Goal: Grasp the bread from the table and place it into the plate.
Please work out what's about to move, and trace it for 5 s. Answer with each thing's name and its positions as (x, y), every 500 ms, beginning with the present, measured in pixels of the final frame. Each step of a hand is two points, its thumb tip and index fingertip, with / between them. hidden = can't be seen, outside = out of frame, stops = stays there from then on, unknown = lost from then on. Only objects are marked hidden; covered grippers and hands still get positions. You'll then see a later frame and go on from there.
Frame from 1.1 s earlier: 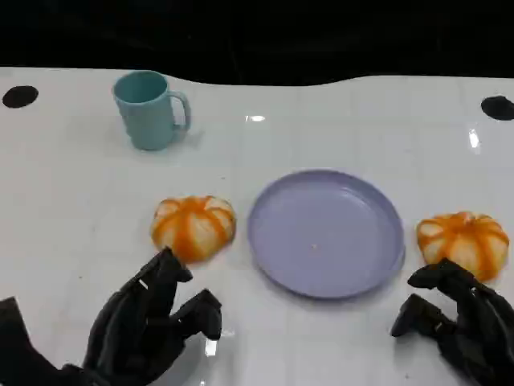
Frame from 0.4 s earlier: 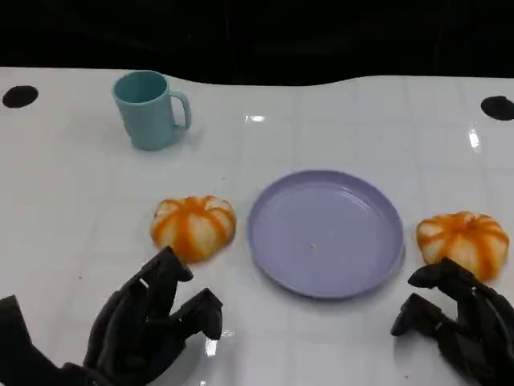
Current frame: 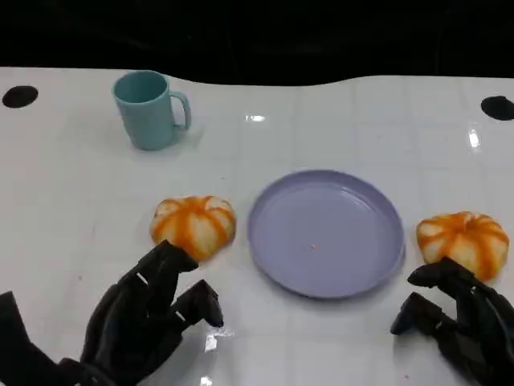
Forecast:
orange striped bread: (194, 228) (194, 228) (194, 228) (194, 228) (194, 228) (194, 228) (198, 225) (190, 221) (174, 216) (205, 180) (252, 169)
hand on the left: (220, 324)/(196, 265) (207, 272)/(213, 240) (204, 271)/(212, 179) (191, 262)/(214, 171) (183, 252)/(215, 181) (184, 249)/(213, 191) (187, 246)/(209, 200) (180, 241)/(199, 198) (165, 236)/(184, 193) (202, 207)/(210, 159) (245, 202)/(258, 144)

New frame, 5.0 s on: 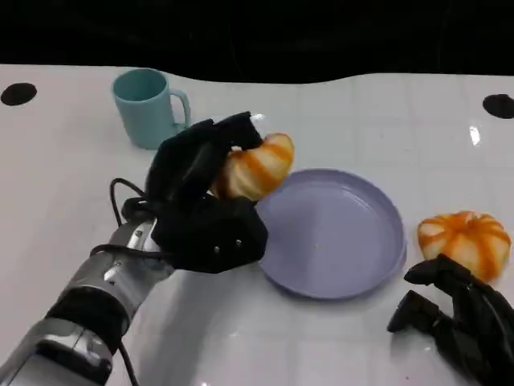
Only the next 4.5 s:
orange striped bread: (252, 169) (297, 191) (324, 202) (327, 218) (327, 240) (334, 255) stops
hand on the left: (245, 202)/(258, 144) (287, 220)/(307, 165) (311, 227)/(335, 178) (312, 221)/(338, 170) (310, 209)/(337, 150) (303, 207)/(324, 146) (286, 196)/(272, 143) (249, 282)/(227, 223) (235, 317)/(211, 256) (227, 339)/(202, 277)

